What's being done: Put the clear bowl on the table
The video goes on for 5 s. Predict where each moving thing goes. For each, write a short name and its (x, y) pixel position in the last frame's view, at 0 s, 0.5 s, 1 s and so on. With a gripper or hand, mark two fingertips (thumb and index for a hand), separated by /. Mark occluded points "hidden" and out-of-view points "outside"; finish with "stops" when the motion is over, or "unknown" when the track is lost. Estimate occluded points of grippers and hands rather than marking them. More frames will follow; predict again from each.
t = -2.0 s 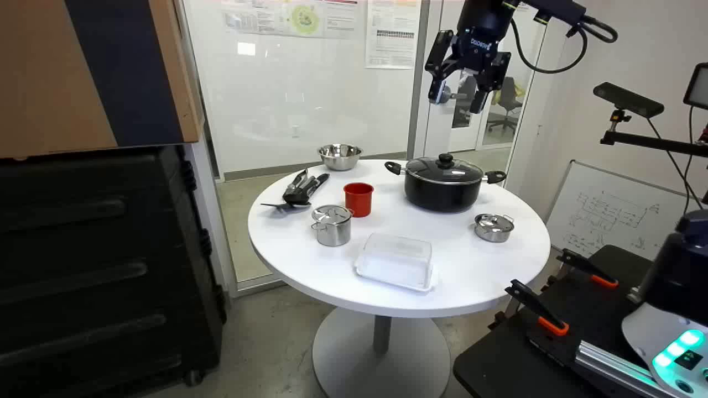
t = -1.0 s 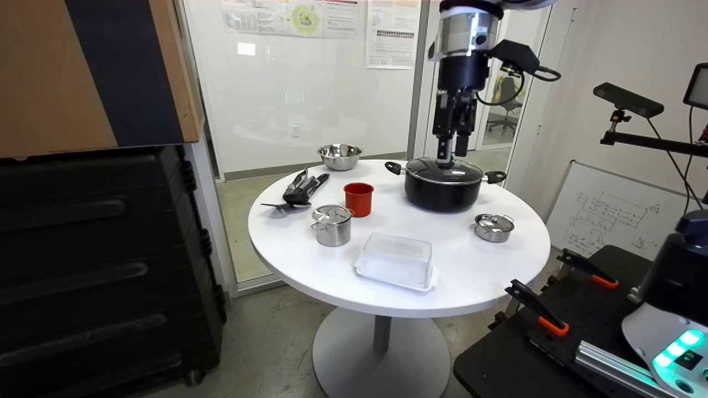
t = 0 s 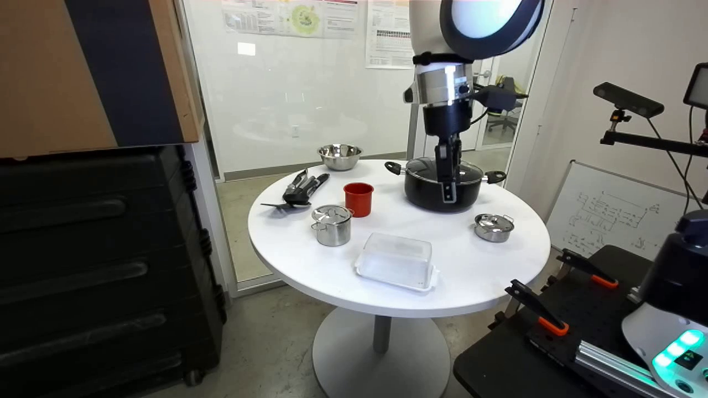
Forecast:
gripper: (453, 183)/(448, 200) (429, 207)/(428, 232) (420, 222)/(421, 246) (420, 226)/(421, 250) (418, 226)/(419, 250) (415, 230)/(414, 253) (407, 234)/(404, 256) stops

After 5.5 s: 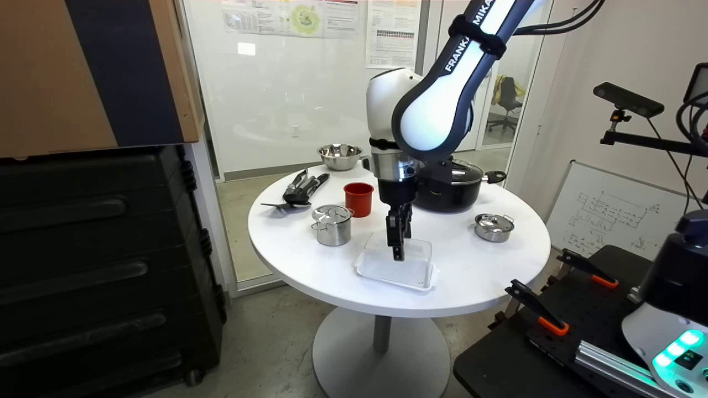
clear plastic rectangular bowl: (395, 260) (395, 260) (393, 259) (400, 246) (409, 230) (414, 225) (414, 230) stops
human hand: outside outside outside outside outside outside outside outside outside (388, 50)/(387, 55) (308, 43)/(307, 48)
gripper: (405, 238)/(398, 259) (404, 242)/(397, 263) (401, 244)/(395, 263) (396, 235)/(388, 253) (408, 207)/(397, 220) (426, 219)/(419, 231) (422, 217)/(417, 231) (423, 223)/(411, 239) (428, 221)/(410, 235) (431, 221)/(409, 236) (426, 212)/(404, 227)

